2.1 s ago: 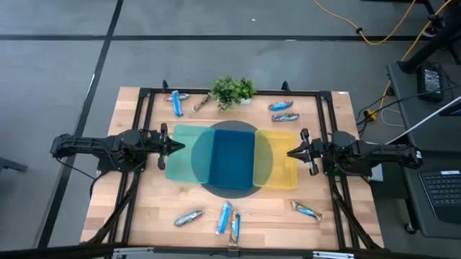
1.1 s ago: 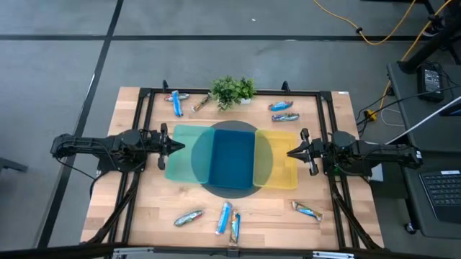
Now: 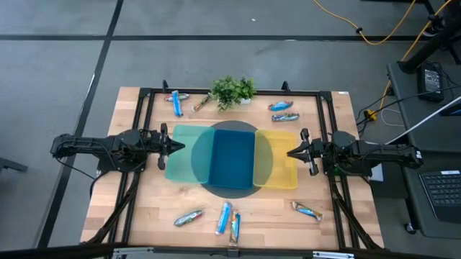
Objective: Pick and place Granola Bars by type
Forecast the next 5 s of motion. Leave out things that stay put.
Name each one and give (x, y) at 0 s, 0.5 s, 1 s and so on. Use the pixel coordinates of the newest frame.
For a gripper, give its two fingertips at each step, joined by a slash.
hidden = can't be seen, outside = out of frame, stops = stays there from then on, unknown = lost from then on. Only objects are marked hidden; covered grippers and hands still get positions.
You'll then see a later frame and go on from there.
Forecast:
robot's left gripper: (185, 146)/(185, 147) (185, 146)/(185, 147) (185, 146)/(185, 147) (185, 146)/(185, 147) (185, 146)/(185, 147) (185, 146)/(185, 147) (185, 146)/(185, 147) (185, 146)/(185, 146) (185, 144)/(185, 145) (184, 139)/(184, 140) (181, 129)/(181, 129)
robot's right gripper: (287, 155)/(287, 154) (287, 155)/(287, 154) (287, 155)/(287, 154) (287, 155)/(287, 154) (287, 155)/(287, 154) (287, 155)/(287, 154) (287, 155)/(287, 154) (287, 155)/(287, 154) (287, 155)/(287, 154) (287, 155)/(287, 154) (288, 143)/(288, 141)

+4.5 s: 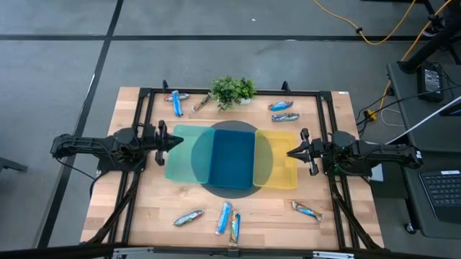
robot's left gripper: (184, 139)/(184, 140) (181, 129)/(181, 129) (165, 104)/(165, 104) (170, 84)/(170, 84) (183, 98)/(183, 98) (186, 100)/(190, 104) (178, 94)/(186, 99) (173, 98)/(182, 103) (173, 100)/(182, 104) (173, 105)/(183, 109) (178, 108)/(182, 110)
robot's right gripper: (287, 155)/(287, 154) (288, 143)/(288, 141) (294, 128)/(294, 127) (283, 120)/(283, 118) (278, 121)/(278, 120) stops

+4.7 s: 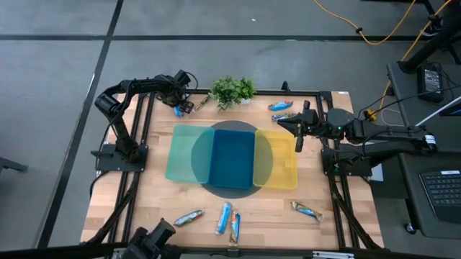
blue-wrapped granola bar: (177, 104) (179, 102) (181, 100) (174, 96) (151, 109) (166, 119) (183, 134) (191, 144) (186, 146) hidden hidden
robot's left gripper: (175, 106)/(183, 110) (180, 110)/(182, 110) (189, 102)/(190, 103) (179, 100)/(179, 101) (159, 114)/(159, 115) (173, 125)/(172, 126) (195, 145)/(194, 146) (193, 147)/(193, 148) (188, 147)/(188, 148) (191, 153)/(192, 153) (191, 155)/(192, 156)

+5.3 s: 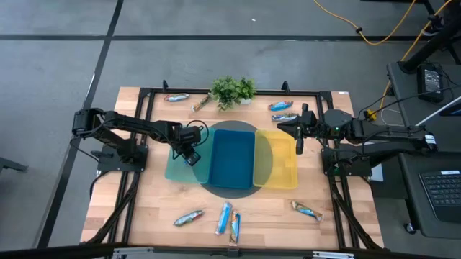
robot's left gripper: (191, 154)/(193, 156) (192, 154)/(194, 156) (190, 147)/(192, 150) (195, 134)/(198, 137) (185, 117)/(187, 119) (179, 109)/(182, 111) (176, 89)/(179, 92) (174, 85)/(177, 87) (176, 88)/(179, 91) (177, 88)/(181, 93) (179, 92)/(183, 97)

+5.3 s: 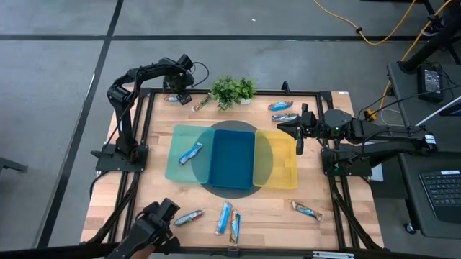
silver and red granola bar: (176, 97) (177, 97) (177, 96) (181, 93) (179, 102) (175, 114) (176, 122) (188, 127) (190, 124) (193, 122) (209, 123)
robot's left gripper: (180, 94)/(183, 100) (180, 95)/(183, 98) (181, 97)/(181, 98) (192, 93)/(192, 94) (189, 102)/(189, 103) (170, 113)/(170, 114) (181, 129)/(180, 130) (191, 129)/(191, 130) (193, 123)/(193, 124) (197, 125)/(197, 126) (221, 120)/(221, 121)

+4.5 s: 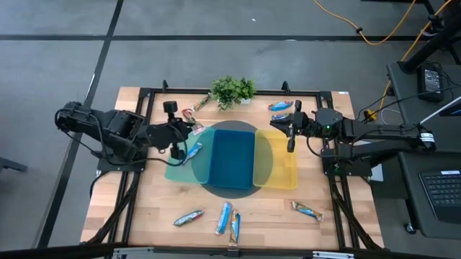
silver and red granola bar: (193, 122) (209, 123) (224, 124) (227, 132) (230, 140) (232, 146) (230, 147) (231, 149) (234, 150) stops
robot's left gripper: (197, 125)/(197, 126) (221, 120)/(221, 121) (229, 127)/(229, 128) (233, 136)/(233, 137) (233, 145)/(232, 146) (234, 151)/(233, 151) (230, 153)/(230, 154) (231, 153)/(231, 154) (235, 150)/(235, 150) (236, 151)/(234, 155) (233, 149)/(228, 155)
robot's right gripper: (270, 123)/(270, 122) (270, 124)/(270, 122) (269, 127)/(270, 125) (269, 130)/(270, 128) (270, 131)/(270, 130) stops

